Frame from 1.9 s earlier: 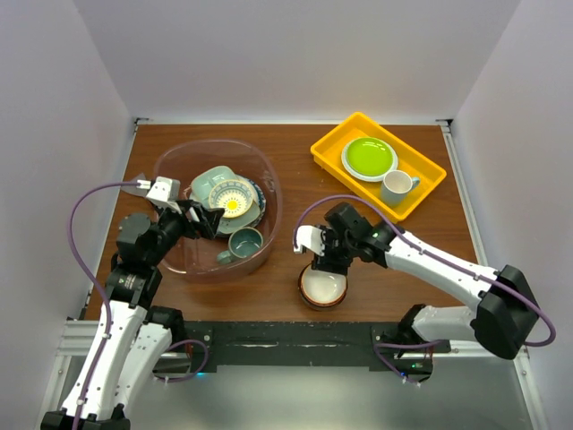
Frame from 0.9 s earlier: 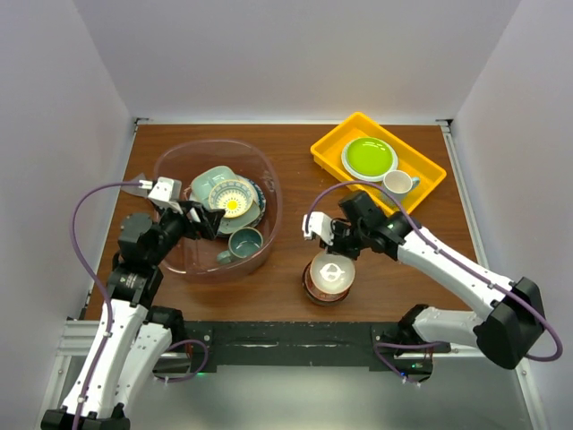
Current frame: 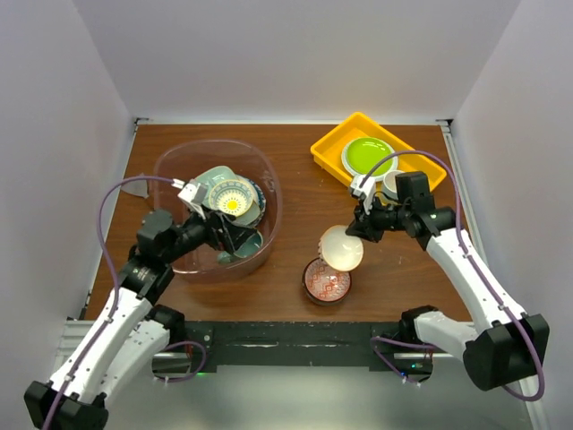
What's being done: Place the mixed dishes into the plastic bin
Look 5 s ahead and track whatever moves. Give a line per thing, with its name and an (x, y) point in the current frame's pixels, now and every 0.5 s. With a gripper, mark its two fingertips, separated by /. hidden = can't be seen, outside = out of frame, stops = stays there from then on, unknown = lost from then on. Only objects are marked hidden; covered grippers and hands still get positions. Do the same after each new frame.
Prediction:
white bowl with orange rim: (341, 248) (345, 246) (345, 246) (346, 247) (346, 246) (346, 245) (345, 245) (310, 212) (246, 178) (220, 183) (226, 186)
robot's left gripper: (235, 217)/(255, 228) (267, 233)/(290, 244) (284, 237)/(313, 247) (297, 242)/(331, 253) (302, 244)/(336, 255) (309, 243)/(334, 249) (322, 235)/(322, 235) (285, 203)/(286, 203) (221, 176)/(221, 176) (200, 186)/(200, 186) (207, 189)/(207, 189)
robot's right gripper: (346, 231)/(347, 230) (351, 229)/(352, 227) (352, 229)/(352, 228) (352, 230)/(353, 229) (353, 228)/(354, 227) (353, 227)/(354, 226) (354, 229)/(356, 224) (349, 239)/(364, 211) stops

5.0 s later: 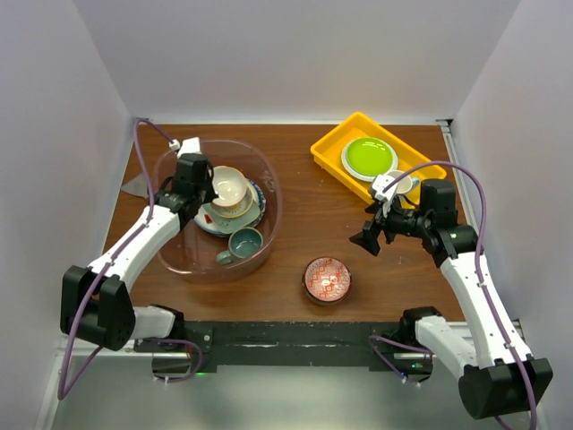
red patterned bowl: (327, 279) (327, 279) (327, 279) (327, 279) (327, 279) (327, 279) (327, 278) (331, 272) (338, 260) (341, 254) (343, 249)
dark bowl with beige interior: (327, 281) (327, 281) (327, 281) (327, 281) (327, 281) (327, 281) (327, 280) (330, 275) (335, 265) stops
robot's left gripper: (207, 189)/(207, 189) (207, 190)/(211, 190) (191, 182)/(215, 178) (190, 192)/(221, 194) (198, 196)/(228, 201) (199, 196)/(228, 202) (199, 196)/(228, 202) (200, 197)/(229, 203) (203, 196)/(231, 203) (212, 197)/(239, 207) (230, 208)/(252, 217)
robot's right gripper: (350, 238)/(365, 210) (350, 238)/(365, 210) (350, 238)/(365, 210) (347, 246)/(358, 218) (335, 264)/(341, 236) (329, 267)/(334, 237) (330, 264)/(334, 238) (335, 252)/(340, 236) (343, 239)/(343, 239) (348, 231)/(348, 231) (350, 229)/(350, 229)

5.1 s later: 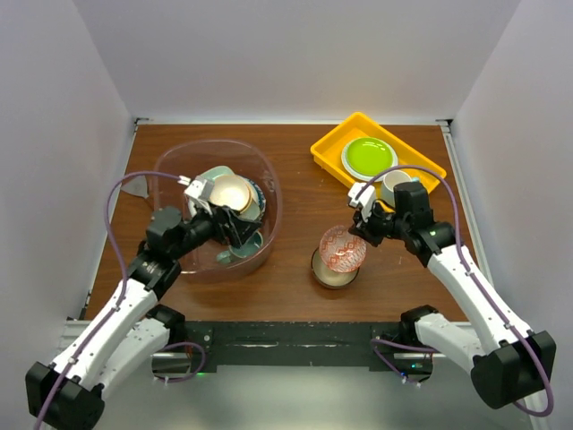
red patterned bowl: (343, 249) (344, 248) (343, 249) (341, 249) (340, 250) (312, 226) (270, 187) (233, 181) (230, 189) stops
robot's left gripper: (239, 212)/(260, 222) (274, 227)/(297, 240) (294, 233)/(319, 248) (307, 232)/(331, 244) (323, 236)/(323, 236) (300, 217)/(301, 217) (248, 178)/(248, 178) (210, 174)/(211, 174) (209, 183)/(212, 183) (196, 177)/(222, 179) (186, 186)/(220, 189)
robot's right gripper: (350, 229)/(351, 229) (351, 228)/(352, 228) (351, 228)/(351, 228) (350, 229)/(351, 228) (350, 230)/(351, 228) (342, 243)/(355, 213) stops

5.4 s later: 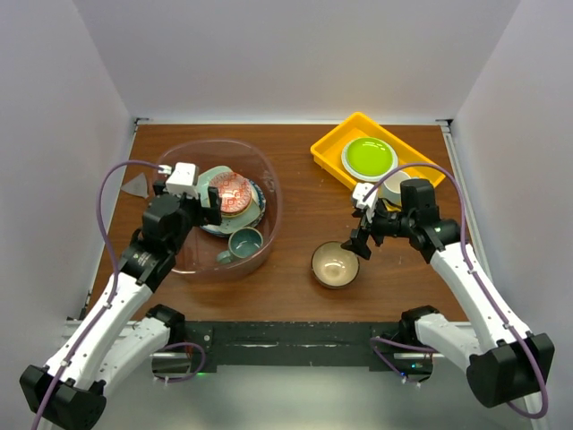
robot's right gripper: (342, 245)/(352, 215) (342, 246)/(352, 216) (341, 247)/(351, 217) (341, 247)/(351, 217) (342, 247)/(351, 217) (342, 248)/(350, 218) (342, 251)/(350, 221) (342, 252)/(350, 223) (340, 255)/(348, 225) (337, 262)/(343, 232) (340, 257)/(348, 228)

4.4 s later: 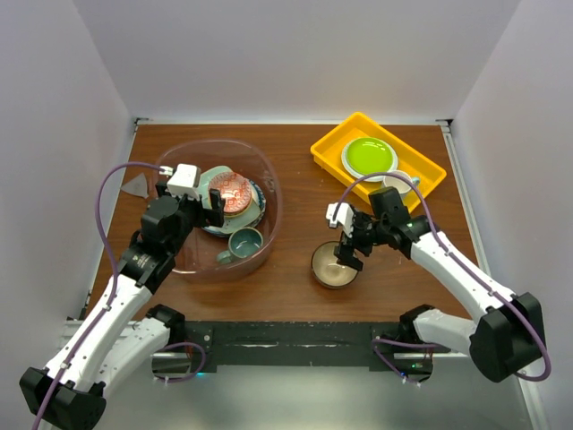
dark bowl with beige interior: (335, 265) (335, 265) (335, 265) (335, 265) (335, 265) (336, 264) (340, 259) (342, 257) (343, 256) (345, 255) (347, 253)
robot's left gripper: (190, 193)/(223, 199) (190, 193)/(223, 199) (190, 193)/(223, 199) (190, 193)/(223, 199) (189, 193)/(223, 199) (190, 193)/(223, 199) (200, 195)/(232, 204) (217, 203)/(245, 214) (248, 219)/(272, 233) (282, 234)/(308, 253) (305, 244)/(333, 263)
robot's right gripper: (337, 262)/(344, 232) (340, 258)/(347, 228) (341, 257)/(349, 228) (339, 259)/(347, 230) (343, 254)/(352, 232) (341, 247)/(342, 245) (345, 242)/(347, 240) (349, 238)/(350, 236) (349, 238)/(350, 235) (352, 236)/(353, 234) (354, 234)/(355, 232)

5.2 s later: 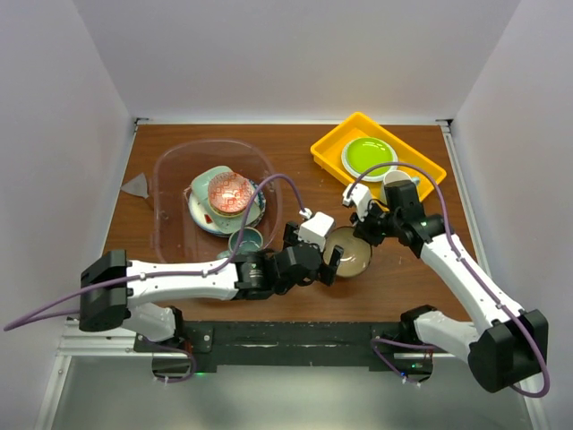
dark bowl with beige interior: (347, 252) (345, 251) (339, 253) (322, 243) (302, 227) (283, 208) (260, 187) (235, 179) (233, 183) stops
robot's left gripper: (308, 243)/(338, 260) (320, 244)/(329, 248) (319, 236)/(320, 237) (302, 230)/(303, 230) (279, 209)/(280, 210) (259, 190)/(260, 191) (233, 174)/(234, 174) (209, 171)/(210, 171) (209, 178)/(210, 178) (204, 176)/(217, 176) (189, 165)/(221, 166)
robot's right gripper: (355, 233)/(356, 231) (354, 233)/(355, 230) (352, 235)/(355, 230) (348, 241)/(363, 213) stops

